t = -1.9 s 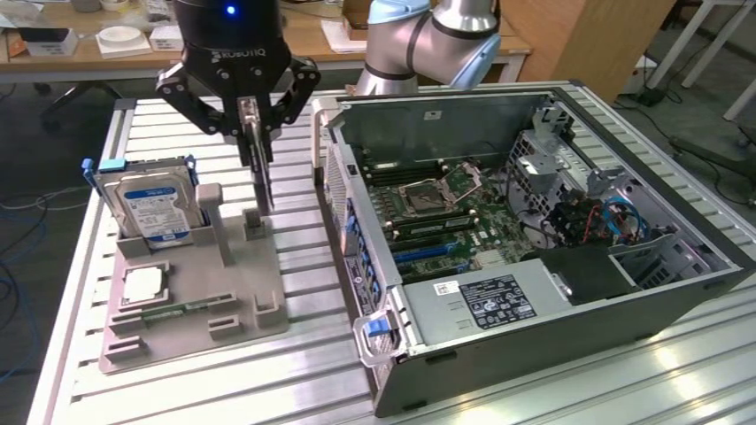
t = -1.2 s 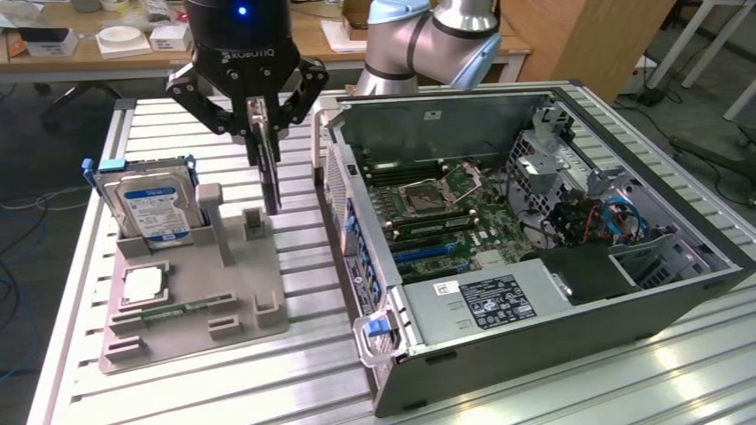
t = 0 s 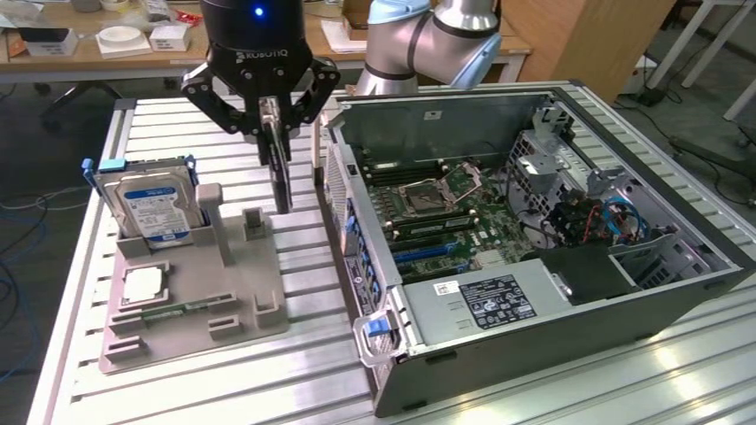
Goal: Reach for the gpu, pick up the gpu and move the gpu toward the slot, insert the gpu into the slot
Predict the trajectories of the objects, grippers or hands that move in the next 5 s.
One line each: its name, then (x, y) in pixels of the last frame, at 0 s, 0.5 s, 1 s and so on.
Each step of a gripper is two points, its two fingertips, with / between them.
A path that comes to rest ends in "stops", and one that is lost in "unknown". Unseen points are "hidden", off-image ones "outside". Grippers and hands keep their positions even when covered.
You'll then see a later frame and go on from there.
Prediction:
graphics card: (278, 152) (282, 152) (286, 152) (289, 152) (292, 152) (295, 151) (297, 151) (300, 151) (302, 150) stops
gripper: (283, 162)/(266, 165) (287, 162)/(271, 165) (290, 162)/(274, 164) (292, 162)/(276, 164) (295, 161)/(278, 164) (298, 161)/(282, 164) (301, 161)/(285, 164) (303, 161)/(287, 164) (306, 161)/(290, 163) stops

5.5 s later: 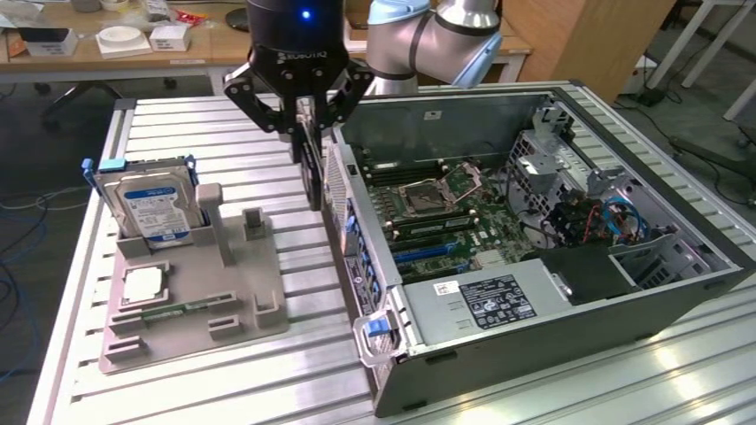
graphics card: (311, 150) (313, 150) (316, 149) (318, 149) (320, 149) (323, 149) (325, 149) (327, 149) (329, 149) stops
gripper: (313, 160)/(298, 163) (316, 160)/(300, 163) (318, 160)/(302, 163) (320, 160)/(305, 163) (322, 160)/(307, 162) (325, 160)/(309, 162) (327, 160)/(311, 162) (329, 160)/(313, 162) (331, 160)/(315, 162) stops

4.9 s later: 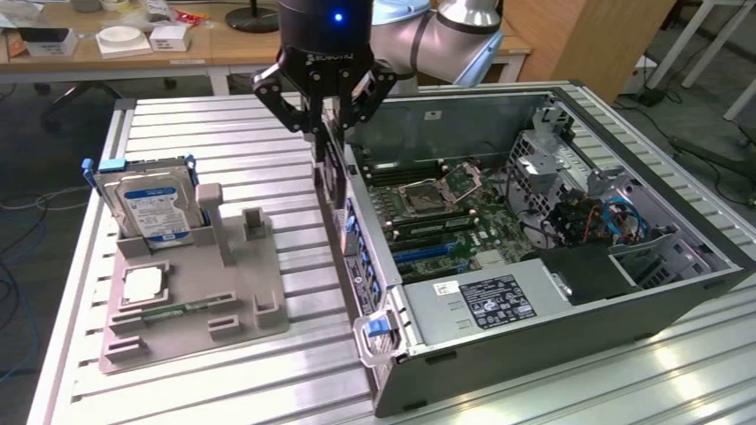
graphics card: (333, 150) (336, 151) (338, 151) (340, 151) (341, 151) (342, 150) (343, 150) (347, 149) (351, 149) (355, 148) (361, 147)
gripper: (335, 159)/(319, 162) (337, 159)/(322, 162) (339, 160)/(324, 162) (342, 162)/(327, 164) (344, 162)/(329, 164) (345, 162)/(329, 164) (346, 161)/(330, 163) (347, 161)/(331, 163) (348, 160)/(332, 162) (354, 159)/(339, 161) (362, 158)/(347, 160)

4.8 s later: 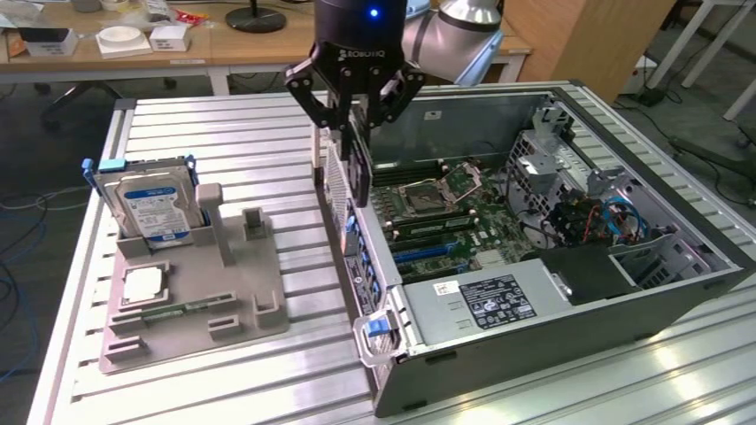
graphics card: (358, 148) (365, 147) (372, 147) (379, 146) (386, 145) (393, 145) (399, 144) (405, 143) (411, 142) (417, 141) (423, 141)
gripper: (359, 159)/(344, 160) (366, 158)/(351, 160) (373, 157)/(358, 159) (379, 157)/(365, 158) (386, 156)/(371, 157) (392, 155)/(378, 157) (398, 155)/(384, 156) (404, 154)/(390, 155) (410, 153)/(396, 155) (416, 153)/(402, 154) (422, 152)/(408, 153)

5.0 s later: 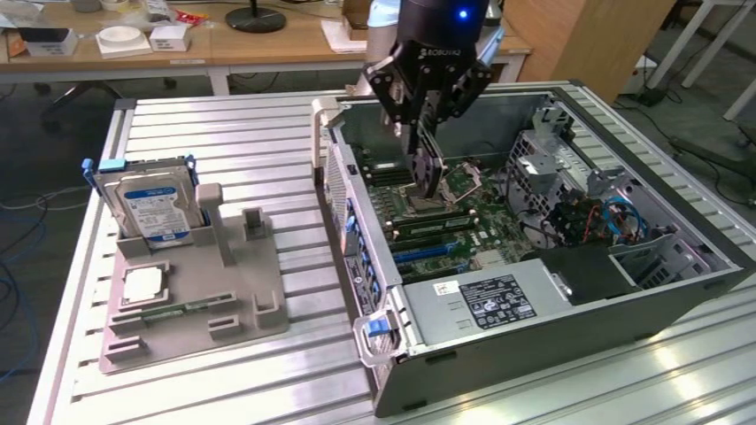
graphics card: (423, 141) (429, 141) (435, 140) (441, 139) (447, 139) (453, 138) (459, 137) (465, 137) (470, 136) (474, 135) (478, 135)
gripper: (422, 152)/(408, 153) (427, 151)/(413, 153) (434, 151)/(420, 152) (439, 150)/(426, 151) (445, 149)/(432, 151) (453, 149)/(439, 150) (459, 148)/(446, 150) (465, 148)/(452, 149) (470, 147)/(457, 149) (474, 147)/(462, 148) (478, 146)/(465, 148)

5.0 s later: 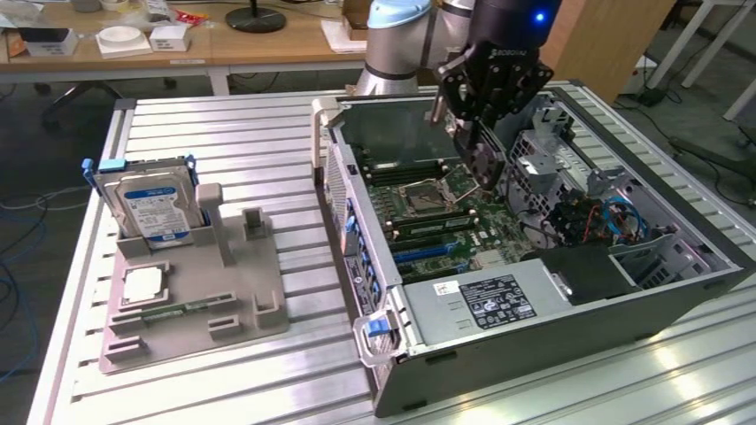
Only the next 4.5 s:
gripper: (478, 146)/(465, 148) (482, 146)/(469, 148) (488, 146)/(476, 147) (494, 146)/(482, 147) stops

